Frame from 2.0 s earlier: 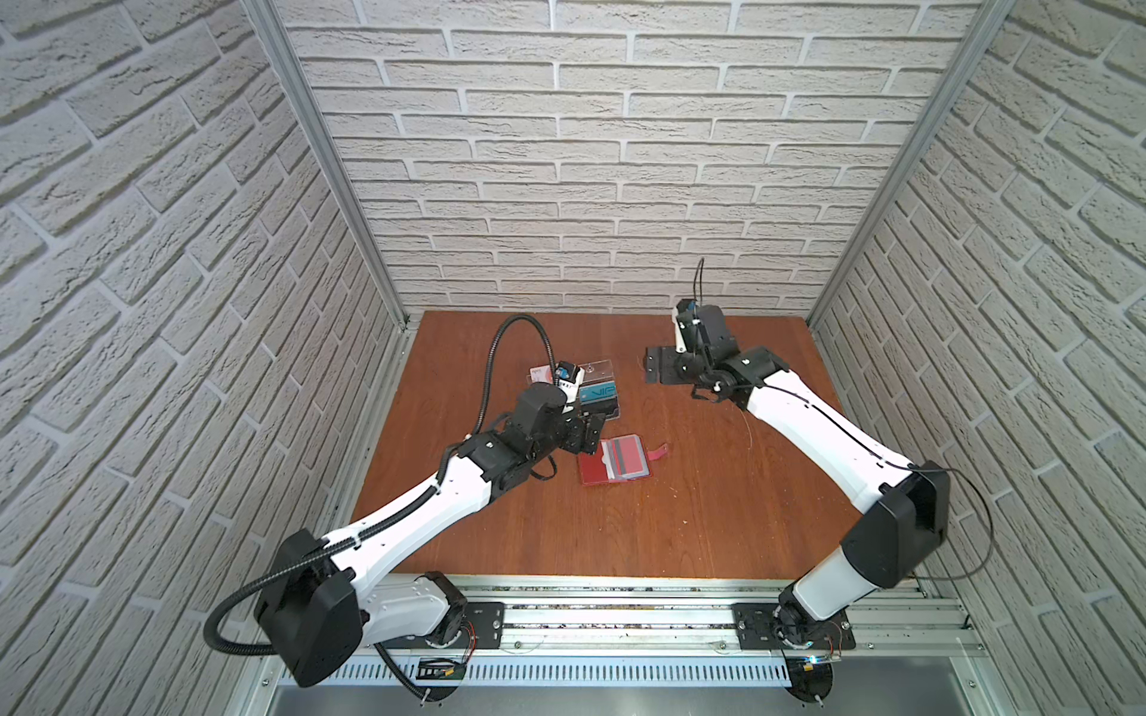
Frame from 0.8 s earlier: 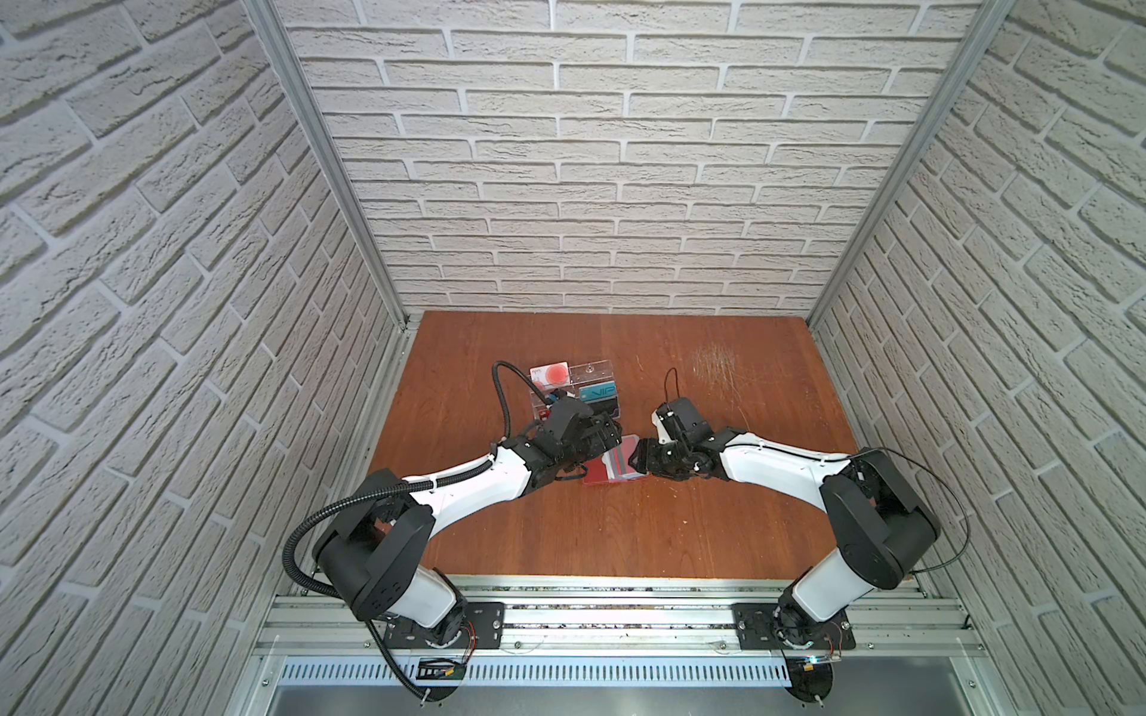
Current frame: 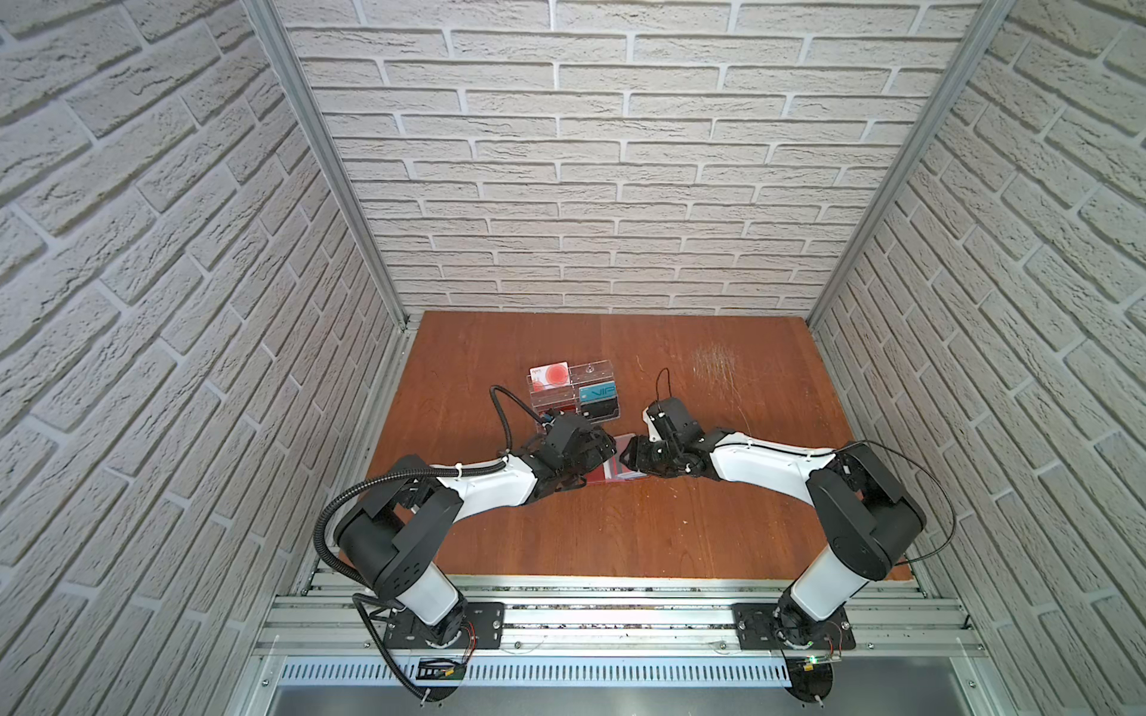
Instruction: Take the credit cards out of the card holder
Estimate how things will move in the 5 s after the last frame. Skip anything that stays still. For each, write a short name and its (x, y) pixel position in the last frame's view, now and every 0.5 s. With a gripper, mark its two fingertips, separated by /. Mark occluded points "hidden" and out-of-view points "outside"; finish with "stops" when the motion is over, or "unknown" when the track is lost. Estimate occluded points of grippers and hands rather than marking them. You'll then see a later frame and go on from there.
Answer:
robot's left gripper: (583, 465)/(613, 441) (581, 469)/(611, 445) (582, 469)/(611, 444) (582, 469)/(611, 444) (582, 469)/(611, 444) (582, 469)/(610, 444) (574, 469)/(600, 442) (569, 470)/(594, 442) (556, 470)/(579, 440) (554, 472)/(577, 441) (546, 471)/(568, 439)
robot's right gripper: (620, 459)/(638, 464) (625, 457)/(642, 461) (624, 462)/(640, 466) (623, 462)/(637, 466) (622, 465)/(635, 468) (617, 464)/(630, 467) (605, 460)/(617, 463) (587, 467)/(599, 469) stops

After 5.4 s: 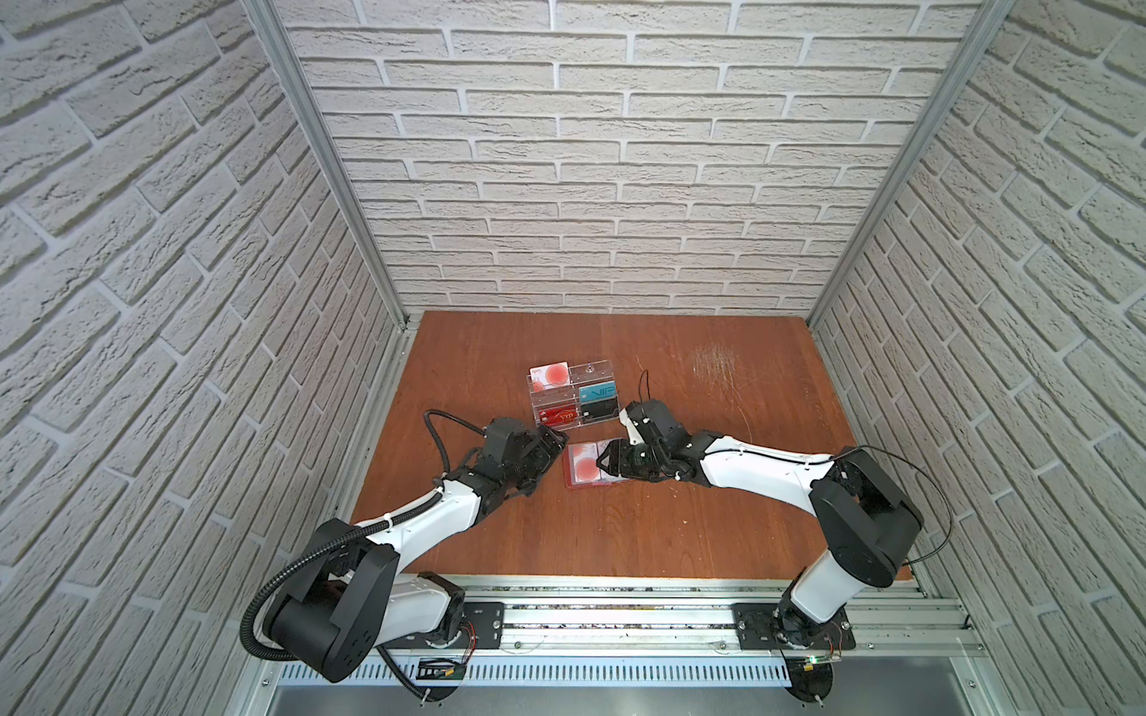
robot's left gripper: (543, 468)/(565, 437) (557, 455)/(578, 424) (565, 459)/(586, 428) stops
robot's right gripper: (597, 464)/(615, 467) (592, 464)/(610, 468) (586, 462)/(604, 467) (584, 461)/(601, 466) (580, 465)/(599, 470) (580, 465)/(596, 470) (576, 463)/(591, 468) (572, 462)/(585, 467) (570, 461)/(580, 466) (580, 461)/(588, 466) (584, 463)/(590, 466)

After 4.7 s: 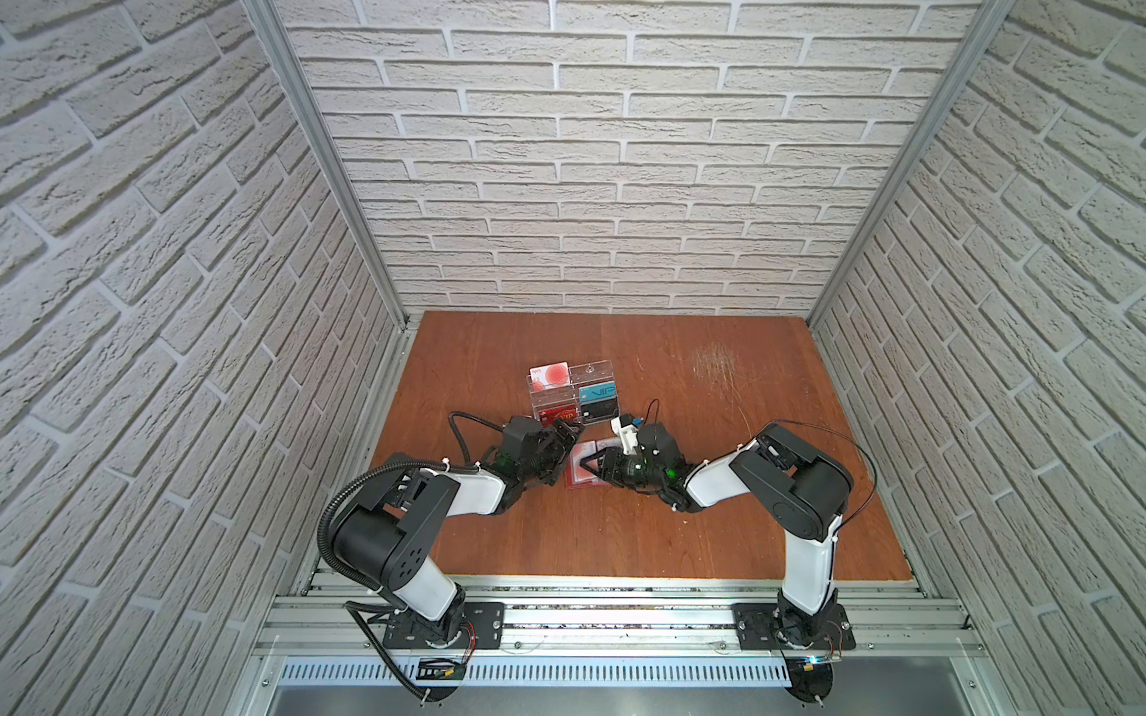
white and red credit card: (585, 464) (586, 463) (587, 462) (588, 462) (589, 462) (592, 461) (598, 460) (605, 458) (613, 446) (619, 406) (629, 379)
robot's left gripper: (566, 460)/(583, 429) (566, 460)/(583, 429) (566, 460)/(582, 429) (566, 460)/(582, 429) (566, 461)/(582, 430) (566, 461)/(582, 430) (566, 461)/(582, 431) (566, 465)/(583, 434) (548, 475)/(569, 444) (513, 442)/(532, 409) (512, 396)/(529, 366)
robot's right gripper: (582, 462)/(589, 466) (587, 462)/(592, 465) (590, 463)/(593, 464) (593, 462)/(595, 463) (596, 462)/(597, 463) (600, 461)/(600, 461) (606, 460)/(606, 461) (614, 460)/(615, 460) (623, 453)/(624, 453) (624, 399)/(625, 399) (641, 379)/(642, 378)

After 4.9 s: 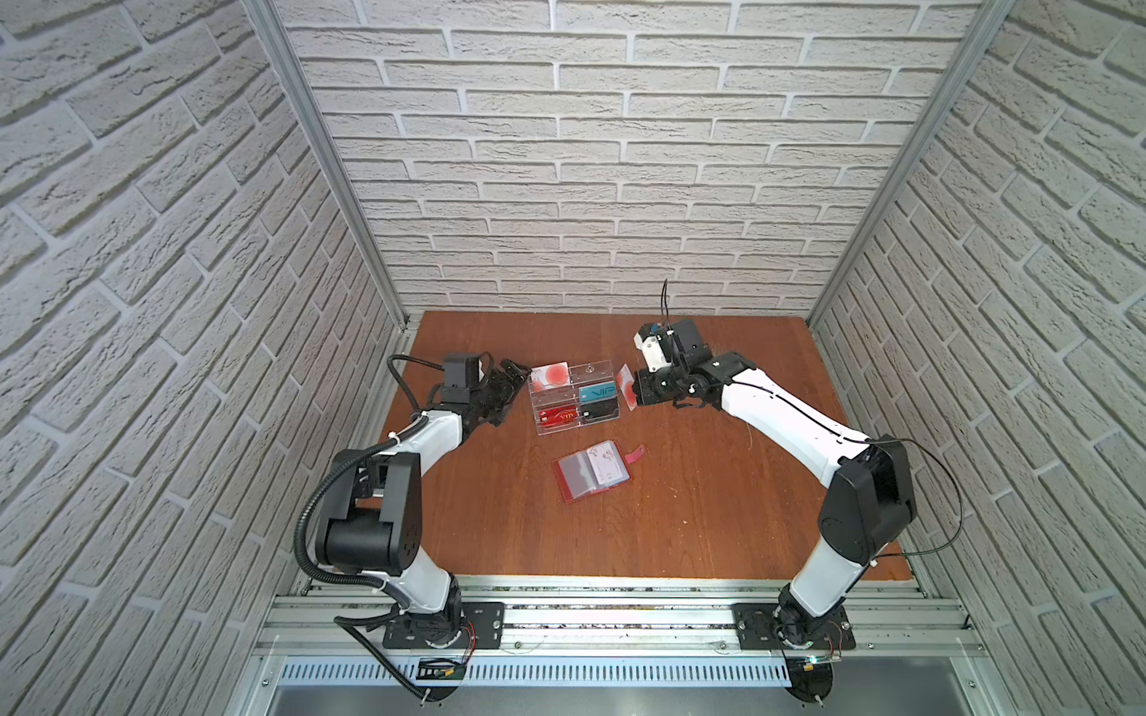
white and red credit card: (627, 385) (634, 366) (622, 374) (626, 384) (631, 393) (639, 404) (639, 372) (597, 363) (573, 373) stops
robot's left gripper: (511, 401)/(529, 370) (518, 380)/(532, 349) (531, 372)/(545, 342) (543, 374)/(557, 344) (550, 372)/(565, 343) (569, 359)/(585, 331) (557, 359)/(572, 330) (528, 353)/(540, 322) (521, 394)/(528, 361) (522, 400)/(529, 368) (523, 402)/(529, 370)
robot's right gripper: (635, 388)/(637, 387) (637, 369)/(638, 369) (622, 374)/(624, 374) (626, 388)/(627, 388) (633, 393)/(634, 393) (643, 406)/(644, 406) (652, 380)/(653, 380) (606, 360)/(607, 359) (579, 365)/(579, 364) stops

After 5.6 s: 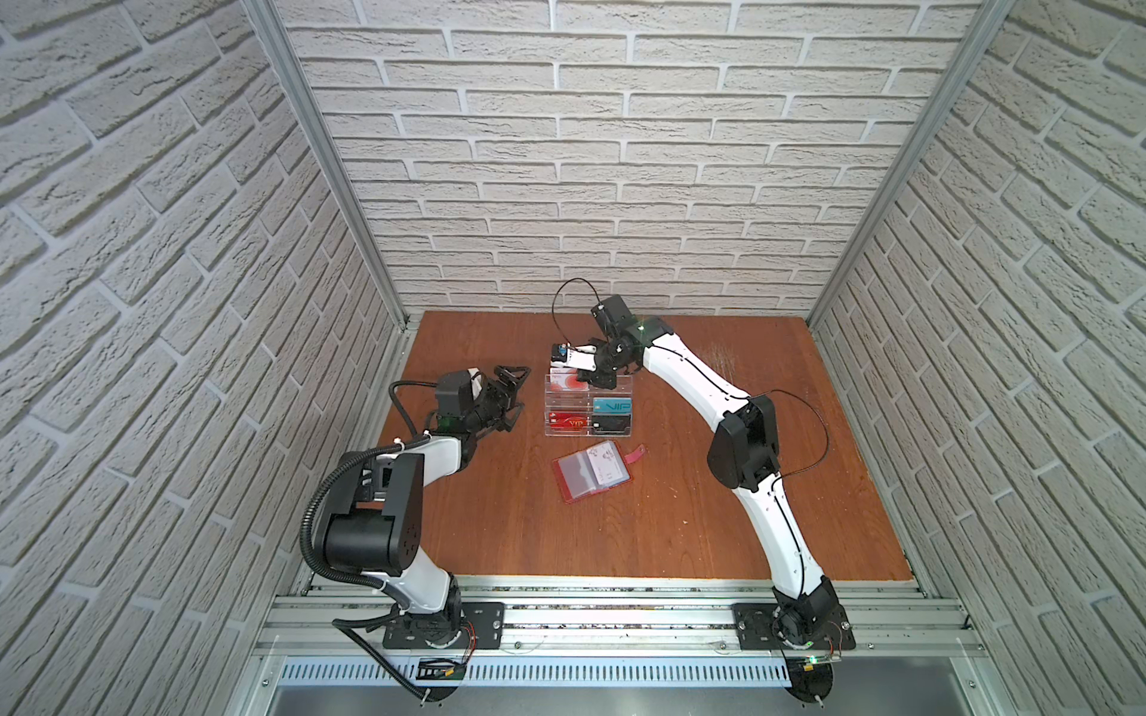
robot's left gripper: (523, 402)/(529, 370) (523, 403)/(530, 371) (536, 404)/(549, 373) (578, 417)/(605, 394) (577, 452)/(605, 429) (573, 469)/(596, 442) (577, 467)/(598, 439) (573, 469)/(594, 442) (571, 467)/(591, 439) (571, 467)/(591, 442) (575, 471)/(595, 448)
robot's right gripper: (580, 379)/(580, 374) (579, 375)/(580, 364) (588, 361)/(600, 320) (660, 327)/(706, 303) (653, 420)/(695, 414) (614, 461)/(649, 457) (614, 468)/(636, 467) (614, 465)/(620, 465) (607, 471)/(610, 472) stops

